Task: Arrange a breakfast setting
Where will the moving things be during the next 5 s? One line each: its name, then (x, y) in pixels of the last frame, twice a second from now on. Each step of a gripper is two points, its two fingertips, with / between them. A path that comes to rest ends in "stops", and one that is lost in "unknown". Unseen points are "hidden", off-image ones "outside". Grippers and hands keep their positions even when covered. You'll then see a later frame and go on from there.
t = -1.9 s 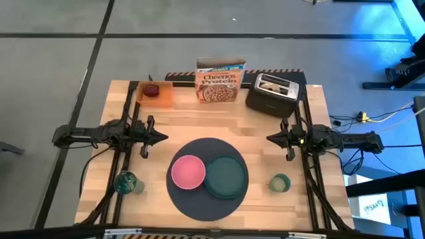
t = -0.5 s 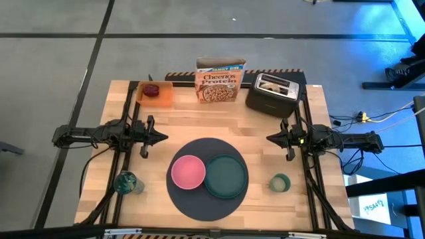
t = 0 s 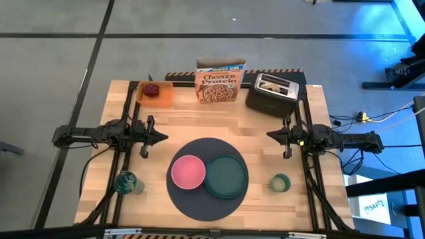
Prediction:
orange Cheerios cereal box: (219, 81) (219, 81) (219, 81) (219, 81) (219, 81) (219, 81) (220, 81) (223, 81) (225, 80) (224, 84) (217, 92)
robot's left gripper: (169, 138)/(169, 138) (169, 138)/(169, 138) (166, 123)/(166, 123) (166, 112)/(166, 114) (180, 83)/(186, 89) (184, 61)/(190, 68) (185, 73)/(190, 79) (192, 81)/(196, 89) (202, 80)/(204, 88) (210, 86)/(211, 90) (201, 89)/(201, 89)
robot's right gripper: (266, 135)/(266, 135) (268, 129)/(268, 129) (280, 108)/(280, 108) (284, 105)/(283, 103) (273, 102)/(276, 97) (264, 102)/(269, 95) (263, 103)/(268, 96) (263, 103)/(268, 96) (263, 103)/(268, 96) (263, 103)/(268, 97) (257, 102)/(264, 93)

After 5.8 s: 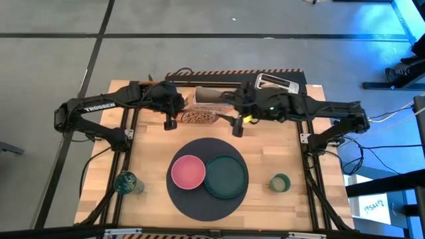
orange Cheerios cereal box: (205, 106) (207, 111) (209, 114) (210, 100) (212, 85) (217, 80) (219, 76) (210, 89) (191, 119) (171, 142) (165, 145)
robot's left gripper: (184, 112)/(184, 112) (189, 116)/(189, 116) (192, 116)/(192, 120) (176, 104)/(180, 116) (171, 95)/(177, 111) (186, 98)/(187, 116) (192, 86)/(195, 105) (188, 96)/(188, 107) (163, 116)/(161, 125) (144, 129)/(139, 138) (138, 128)/(133, 136)
robot's right gripper: (215, 115)/(218, 100) (205, 114)/(206, 108) (205, 109)/(205, 109) (213, 88)/(213, 88) (233, 66)/(233, 66) (242, 56)/(242, 56) (246, 51)/(246, 51) (234, 76)/(234, 76) (230, 97)/(230, 90) (241, 84)/(245, 77) (234, 95)/(239, 88)

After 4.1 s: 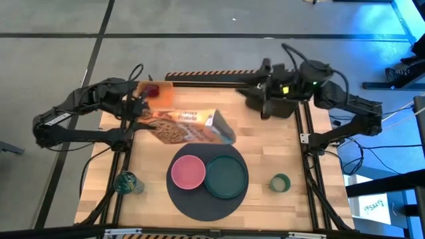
orange Cheerios cereal box: (187, 126) (168, 145) (164, 145) (160, 145) (157, 149) (156, 151) (158, 151) (159, 151) (158, 152) stops
robot's left gripper: (159, 119)/(156, 129) (143, 129)/(138, 137) (139, 128)/(133, 136) (139, 122)/(133, 130) (139, 121)/(132, 129) (142, 121)/(135, 126) (147, 122)/(140, 126) (149, 123)/(142, 126) (148, 123)/(141, 125) (144, 125)/(137, 129) (141, 124)/(134, 130)
robot's right gripper: (235, 89)/(236, 80) (240, 86)/(243, 79) (234, 95)/(239, 88) (234, 94)/(239, 88) (235, 95)/(239, 89) (235, 97)/(240, 91) stops

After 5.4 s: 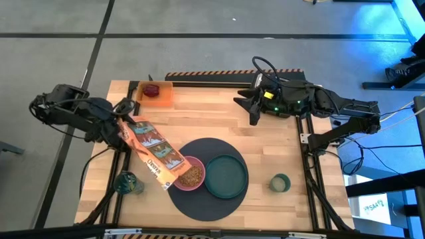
orange Cheerios cereal box: (154, 152) (150, 148) (146, 138) (141, 110) (139, 81) (163, 78) (190, 78) (199, 77) (204, 95) (207, 99) (209, 97)
robot's left gripper: (136, 125)/(130, 132) (131, 125)/(125, 133) (124, 122)/(119, 131) (118, 106)/(116, 117) (125, 95)/(125, 106) (154, 100)/(155, 111) (175, 100)/(177, 110) (183, 99)/(186, 110) (174, 91)/(178, 105) (185, 83)/(189, 94) (193, 85)/(193, 85)
robot's right gripper: (234, 99)/(238, 93) (233, 100)/(237, 94) (229, 102)/(233, 96) (229, 90)/(232, 83) (212, 94)/(216, 81) (211, 82)/(212, 66) (212, 93)/(209, 77) (211, 86)/(211, 86) (218, 97)/(218, 97) (221, 104)/(221, 104) (225, 101)/(225, 98)

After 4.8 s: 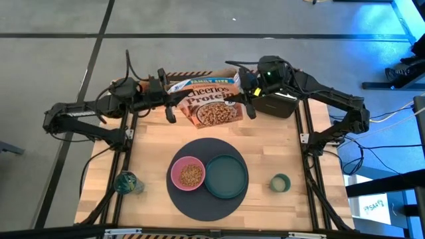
orange Cheerios cereal box: (209, 99) (209, 93) (212, 84) (216, 87) stops
robot's left gripper: (193, 87)/(193, 89) (198, 82)/(198, 82) (206, 78)/(206, 78) (207, 79)/(207, 80) (205, 76)/(207, 81) (198, 66)/(202, 76) (188, 61)/(193, 73) (218, 82)/(220, 92) (225, 91)/(227, 101) stops
robot's right gripper: (223, 102)/(223, 102) (233, 87)/(235, 79) (238, 91)/(241, 80) (238, 91)/(242, 80) (238, 90)/(242, 79) (241, 86)/(246, 77) (256, 83)/(263, 75) (276, 82)/(281, 76) (274, 83)/(277, 80) (272, 86)/(275, 82) (273, 89)/(275, 86)

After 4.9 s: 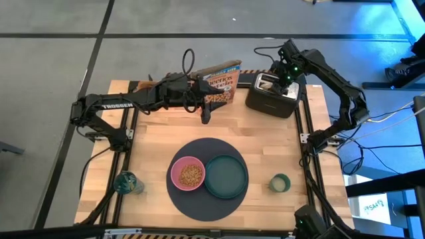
bagel half: (269, 90) (269, 89) (273, 84) (268, 80) (257, 84) (244, 91) (235, 103) (226, 132) (220, 160) (222, 169) (222, 173)
robot's left gripper: (224, 92)/(227, 102) (224, 91)/(226, 102) (223, 89)/(226, 99) (225, 90)/(228, 100) (231, 87)/(234, 97) (233, 89)/(234, 98) (232, 95)/(233, 96) (219, 135)/(219, 135) (219, 158)/(219, 159) (221, 168)/(221, 168) (220, 169)/(220, 169)
robot's right gripper: (273, 91)/(276, 86) (274, 87)/(275, 87) (280, 81)/(280, 81) (279, 76)/(279, 76) (258, 86)/(258, 86) (248, 91)/(248, 91) (248, 88)/(248, 85) (266, 79)/(269, 72) (267, 85)/(269, 78) (267, 90)/(270, 84) (269, 94)/(271, 87)

